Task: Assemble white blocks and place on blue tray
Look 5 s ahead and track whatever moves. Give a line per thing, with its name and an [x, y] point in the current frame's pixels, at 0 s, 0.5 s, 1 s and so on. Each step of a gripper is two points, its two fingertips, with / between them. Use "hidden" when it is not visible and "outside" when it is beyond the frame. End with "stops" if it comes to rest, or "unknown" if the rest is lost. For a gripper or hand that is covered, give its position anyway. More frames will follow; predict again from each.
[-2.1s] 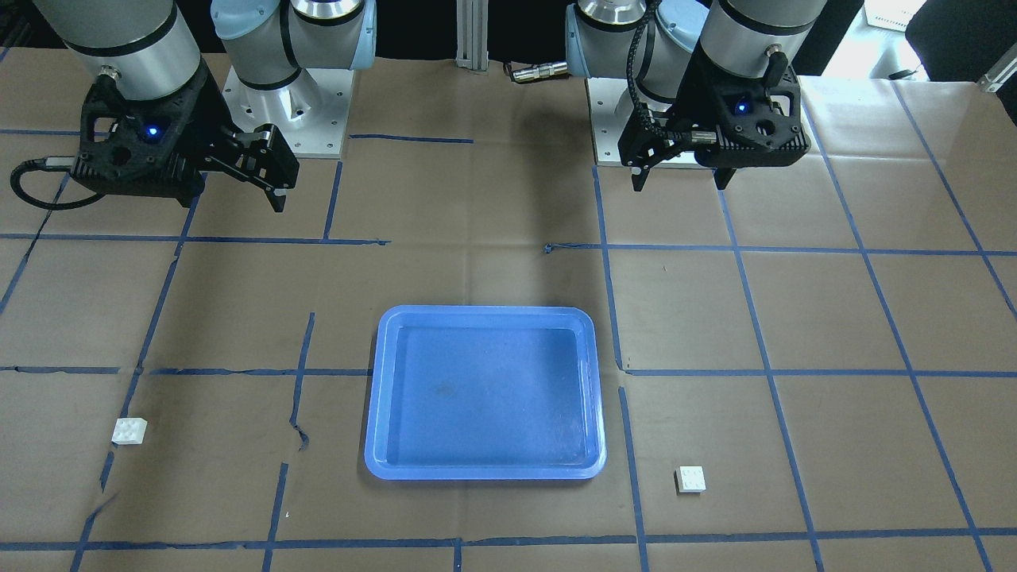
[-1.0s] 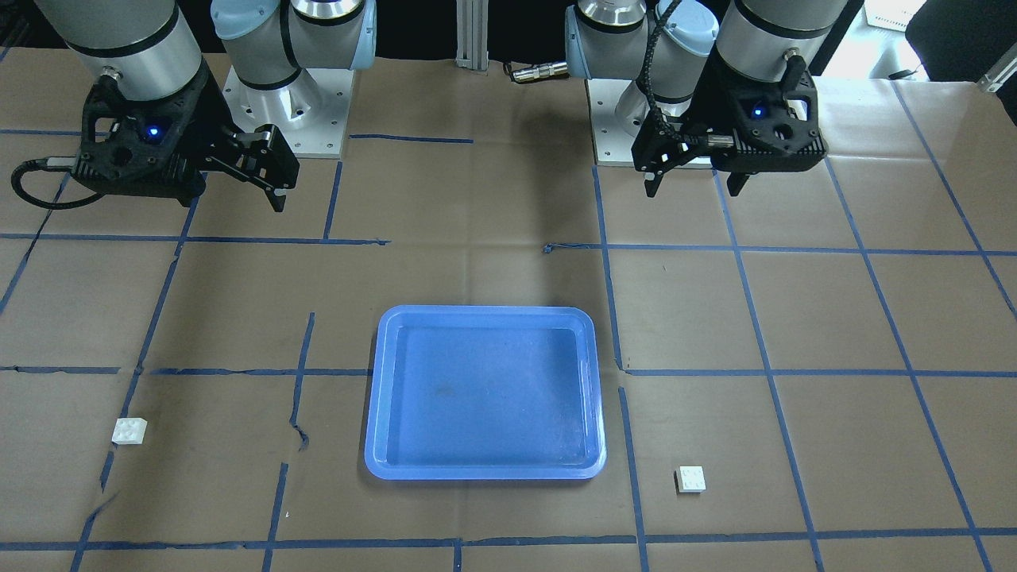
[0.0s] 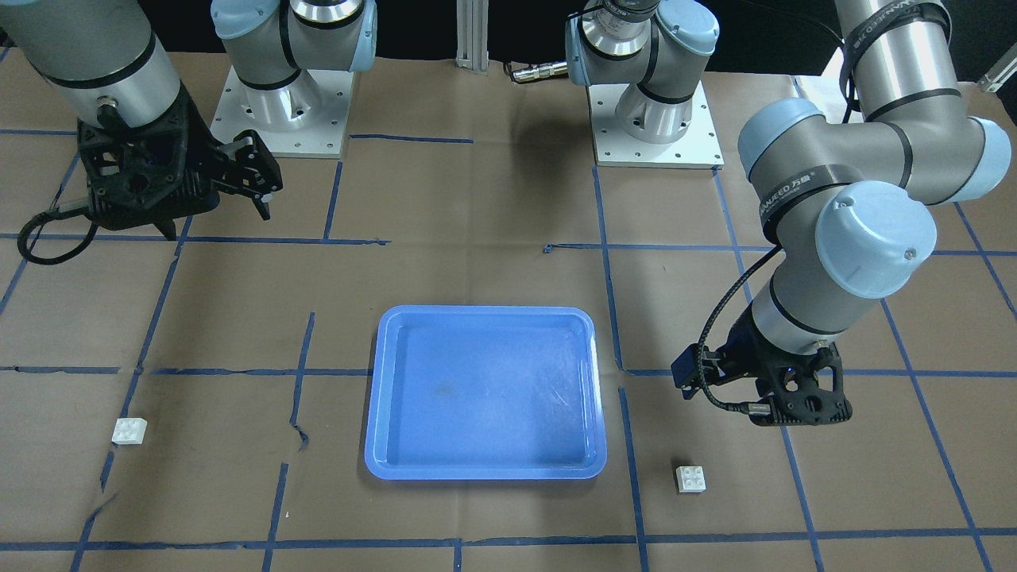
white block: [690, 478] [690, 478] [690, 478] [692, 479] [694, 478] [692, 470] hidden hidden [530, 391] [516, 386] [501, 380]
robot's left gripper: [755, 386]/[687, 389] [744, 439]/[680, 440] [732, 467]/[672, 465] [724, 480]/[669, 479] [710, 481]/[677, 480] [701, 472]/[678, 468] [627, 431]/[607, 416] [549, 408]/[540, 388] [518, 399]/[517, 378] [502, 391]/[503, 371] [495, 386]/[497, 366]
robot's right gripper: [265, 216]/[179, 234] [199, 244]/[125, 294] [89, 272]/[41, 344] outside [46, 333]/[21, 403] [91, 376]/[70, 441] [121, 398]/[105, 459] [134, 400]/[121, 460] [141, 409]/[132, 448] [136, 419]/[131, 444] [129, 420]/[124, 444]

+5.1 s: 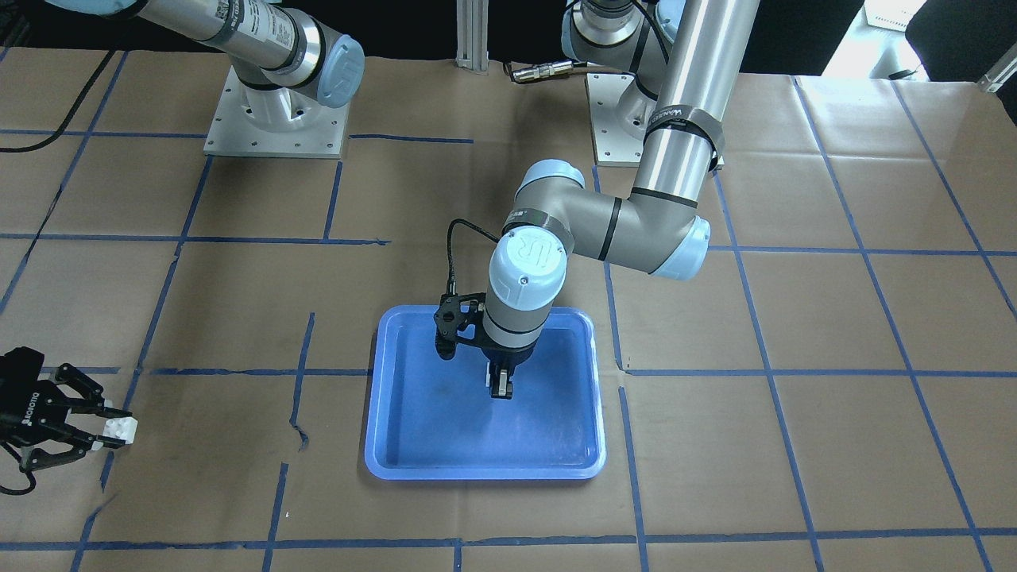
white block: [119, 429] [102, 421] [185, 404] [272, 387] [358, 370] [407, 368] [445, 367] [455, 368] [465, 370] [472, 370] [475, 370]
robot's left gripper: [495, 386]/[497, 366] [495, 398]/[498, 352] [540, 386]/[536, 328] [611, 310]/[597, 250] [664, 264]/[633, 206] [710, 236]/[648, 196] [718, 217]/[643, 208] [718, 207]/[645, 211] stops
robot's right gripper: [124, 419]/[118, 443] [113, 409]/[104, 433] [168, 384]/[162, 409] [270, 357]/[266, 382] [363, 358]/[361, 382] [433, 356]/[430, 378] [464, 361]/[462, 382] [475, 359]/[474, 380] stops

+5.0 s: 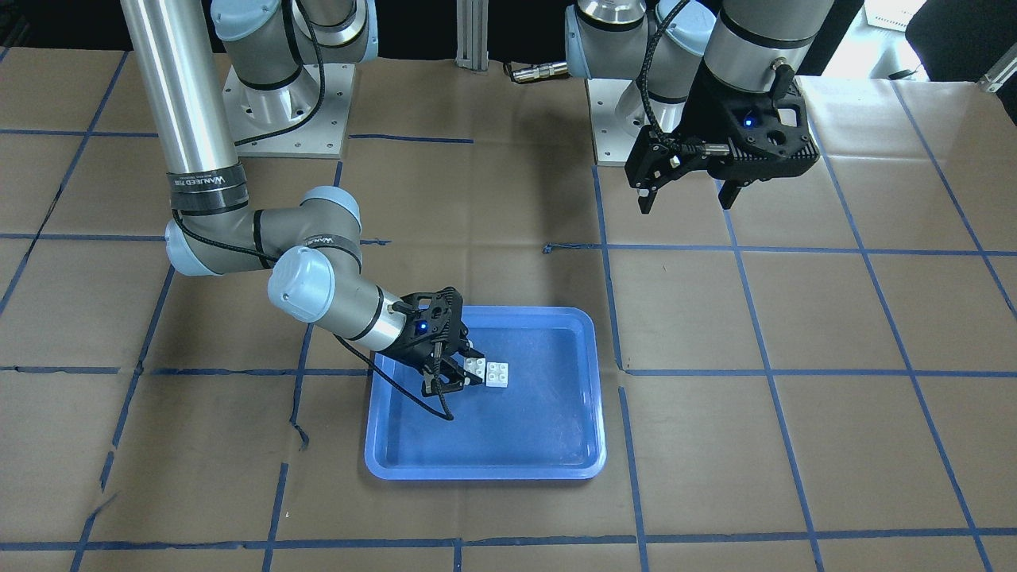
robot's right gripper: [482, 360]/[480, 381] [482, 360]/[480, 381] [483, 360]/[481, 381] [483, 362]/[481, 382] [481, 364]/[480, 384] [484, 363]/[482, 383] [486, 362]/[485, 382] [486, 364]/[484, 384] [486, 364]/[485, 384] [487, 356]/[484, 389] [486, 352]/[478, 405]

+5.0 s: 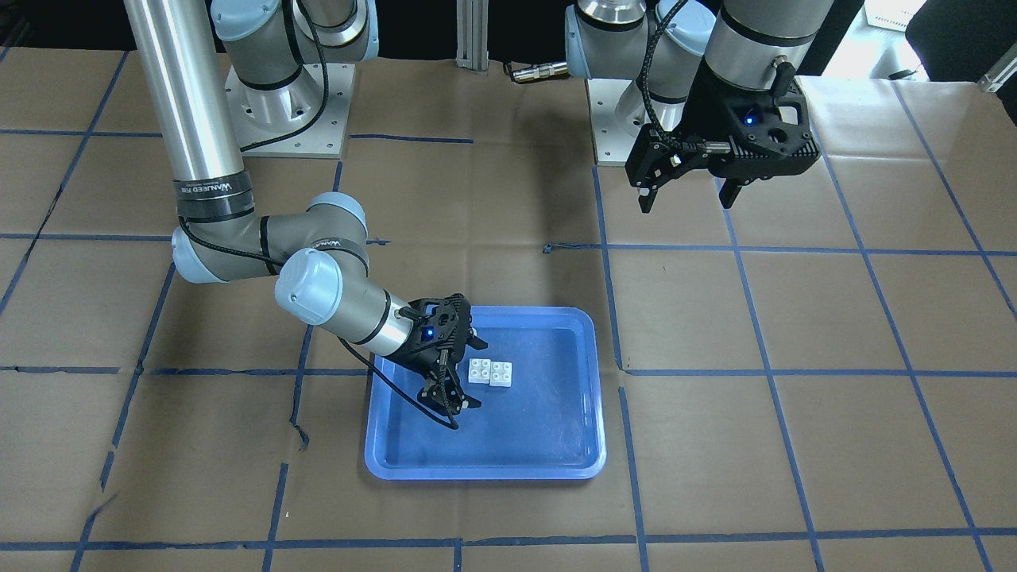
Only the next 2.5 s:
robot's right gripper: [486, 352]/[479, 403] [476, 364]/[459, 421] [420, 366]/[382, 425] [329, 350]/[266, 392] [283, 301]/[206, 315] [276, 242]/[194, 241]

